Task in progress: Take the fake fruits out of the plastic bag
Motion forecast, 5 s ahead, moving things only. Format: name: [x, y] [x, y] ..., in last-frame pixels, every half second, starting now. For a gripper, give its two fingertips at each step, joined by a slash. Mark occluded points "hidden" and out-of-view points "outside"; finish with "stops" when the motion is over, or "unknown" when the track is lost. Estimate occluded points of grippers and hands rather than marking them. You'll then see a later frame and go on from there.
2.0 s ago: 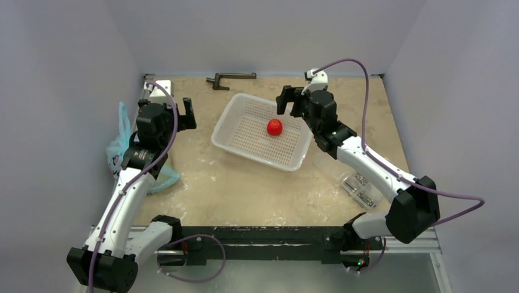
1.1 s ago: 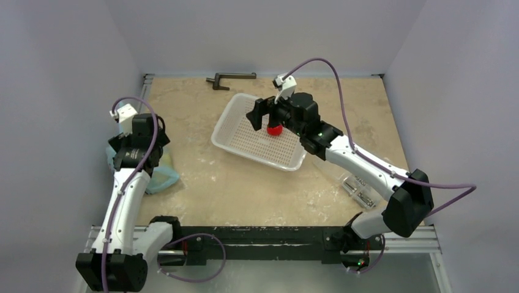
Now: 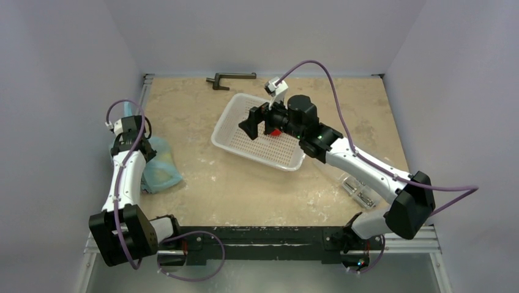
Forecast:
light blue plastic bag: [146, 160] [158, 163] [189, 176] [193, 180] [193, 180] [193, 180] [193, 180] [197, 182] [203, 184] [207, 185] [208, 183]
robot's left gripper: [141, 161]/[145, 158] [168, 154]/[168, 154] [199, 177]/[199, 177] [182, 164]/[204, 156] [171, 153]/[188, 150] [175, 159]/[190, 156] [188, 159]/[188, 159] [187, 158]/[187, 158] [162, 157]/[162, 157] [171, 155]/[176, 154] [185, 157]/[206, 158]
robot's right gripper: [239, 124]/[257, 112] [235, 129]/[252, 115] [225, 137]/[242, 122] [214, 154]/[230, 138] [205, 169]/[221, 152] [191, 178]/[208, 160] [193, 178]/[210, 162] [194, 172]/[198, 168] [205, 174]/[205, 174] [220, 184]/[220, 184] [211, 168]/[211, 168]

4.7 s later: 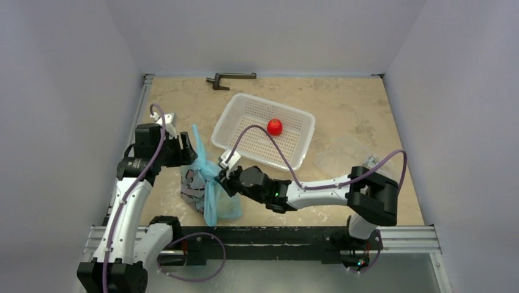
light blue plastic bag: [208, 185] [208, 181] [208, 181] [206, 181] [204, 180] [199, 177] [201, 176] [204, 176] [205, 178] [208, 181] [208, 186]
robot's left gripper: [181, 156]/[196, 154] [187, 159]/[204, 159] [180, 158]/[195, 157] [189, 160]/[199, 160] [182, 159]/[182, 159] [167, 157]/[167, 157] [180, 155]/[180, 155] [175, 155]/[175, 155] [164, 156]/[164, 156] [169, 154]/[176, 154] [177, 153]/[200, 154]
robot's right gripper: [215, 178]/[215, 178] [211, 167]/[211, 167] [212, 168]/[212, 168] [213, 168]/[213, 168] [215, 166]/[215, 166] [223, 176]/[224, 174] [190, 173]/[200, 155] [198, 158]/[198, 158] [208, 164]/[208, 164] [212, 169]/[212, 169] [212, 172]/[212, 172]

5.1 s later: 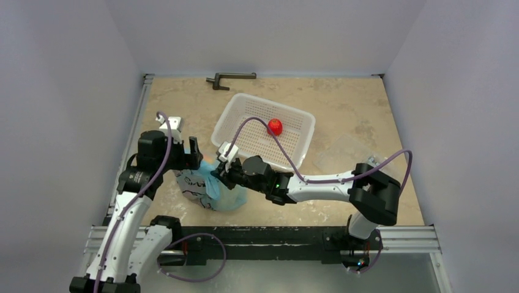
light blue plastic bag: [208, 186] [208, 185] [200, 185] [199, 186] [199, 185] [196, 184] [199, 183] [203, 183] [202, 184] [202, 185] [179, 172]
yellow-orange mango: hidden hidden hidden hidden hidden hidden [191, 178] [195, 179] [193, 180] [191, 180] [174, 181]
robot's left gripper: [180, 153]/[201, 155] [187, 155]/[187, 155] [153, 157]/[153, 157] [157, 153]/[157, 153] [163, 152]/[163, 152] [148, 157]/[148, 157] [149, 156]/[152, 155] [166, 152]/[192, 154] [176, 142]/[200, 146] [182, 158]/[182, 158] [123, 175]/[123, 175]
robot's right gripper: [211, 173]/[211, 173] [210, 170]/[210, 170] [217, 169]/[217, 169] [207, 173]/[217, 159] [191, 166]/[199, 154] [209, 159]/[209, 159] [213, 154]/[213, 154] [215, 153]/[215, 153] [209, 155]/[209, 155] [209, 156]/[209, 156] [187, 131]/[187, 131]

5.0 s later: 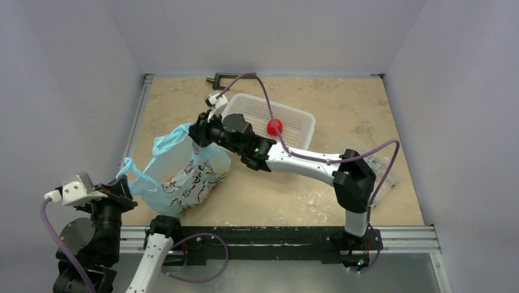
light blue plastic bag: [178, 171] [187, 169] [192, 180] [193, 183] [192, 184] [185, 179] [165, 160] [164, 158] stops
yellow-orange mango: [173, 181] [178, 179] hidden hidden hidden hidden [164, 151] [160, 155] [161, 154] [162, 151] [162, 150]
green grapes: hidden [191, 173] [196, 182] [195, 186] [194, 186] [189, 185] hidden [165, 168] [164, 169] hidden hidden
robot's left gripper: [124, 176]/[124, 176] [158, 179]/[158, 179] [162, 183]/[162, 183] [162, 186]/[162, 186] [162, 188]/[162, 188] [159, 187]/[159, 187] [149, 190]/[149, 190] [177, 188]/[177, 188] [168, 185]/[185, 187] [120, 178]/[148, 169] [121, 161]/[150, 146]
robot's right gripper: [185, 128]/[185, 128] [186, 136]/[208, 128] [198, 168]/[220, 161] [203, 194]/[222, 181] [206, 202]/[218, 178] [193, 175]/[203, 161] [152, 107]/[152, 107] [158, 143]/[178, 128] [174, 168]/[192, 156] [178, 175]/[192, 159] [167, 165]/[181, 143]

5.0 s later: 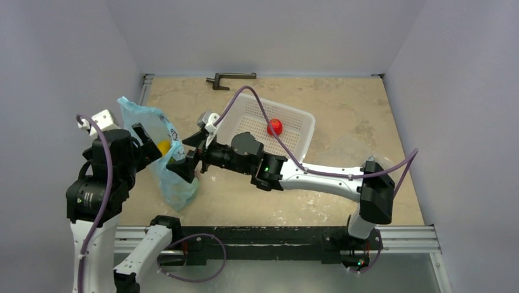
light blue plastic bag: [161, 155] [158, 155] [161, 158] [177, 161] [174, 168] [172, 169] [174, 169] [181, 166] stops
yellow-orange mango: [162, 150] [160, 150] hidden hidden [168, 154] [168, 153] [171, 153] [175, 155] [176, 155] [174, 157] [173, 160]
green grapes: hidden hidden hidden hidden [174, 162] [176, 163] [182, 157] [187, 158] [187, 160] [185, 164] [185, 169]
pinkish red peach: hidden hidden hidden [168, 187] [166, 190] hidden [175, 186] [201, 163] hidden hidden hidden
robot's left gripper: [122, 161]/[151, 146] [147, 154]/[154, 149] [167, 131]/[167, 131] [172, 140]/[172, 140] [164, 155]/[164, 155] [158, 165]/[158, 165] [159, 175]/[159, 175] [156, 183]/[156, 183] [168, 185]/[168, 185] [163, 187]/[163, 187] [154, 185]/[154, 185]
robot's right gripper: [166, 166]/[180, 143] [166, 179]/[167, 167] [177, 204]/[177, 204] [208, 212]/[209, 210] [206, 211]/[213, 183] [170, 172]/[188, 155] [198, 154]/[199, 154] [202, 146]/[209, 141] [190, 163]/[194, 159] [182, 168]/[184, 165] [190, 173]/[194, 168]

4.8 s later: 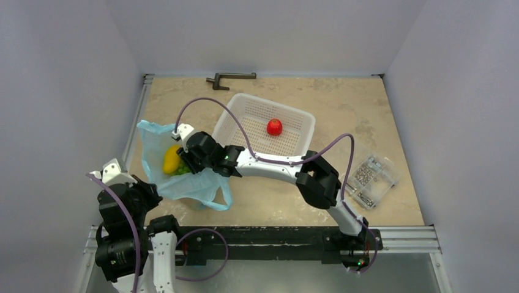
light blue plastic bag: [183, 167] [185, 170] [184, 172] [185, 173] [185, 174] [187, 177] [187, 172] [188, 173] [187, 178] stops
small yellow lemon: hidden hidden hidden hidden hidden hidden hidden [197, 174] [188, 150] [228, 140] hidden
yellow-orange mango: [172, 159] [175, 161] [178, 163] [177, 165] stops
green grapes: [184, 168] [186, 171] [187, 174] hidden hidden hidden hidden [189, 180] [190, 178] stops
robot's left gripper: [154, 185]/[154, 185] [153, 184]/[153, 184] [163, 188]/[172, 182] [169, 184]/[169, 184] [173, 181]/[173, 181] [175, 181]/[175, 181] [173, 176]/[173, 176] [169, 181]/[169, 181] [168, 182]/[168, 182] [172, 180]/[172, 180] [172, 180]/[172, 180]
robot's right gripper: [185, 164]/[189, 160] [201, 185]/[206, 178] [200, 194]/[208, 182] [181, 180]/[190, 171] [180, 196]/[189, 186] [180, 207]/[189, 197] [178, 192]/[186, 183] [178, 172]/[187, 163] [183, 164]/[192, 156] [216, 122]/[228, 117] [249, 145]/[259, 139]

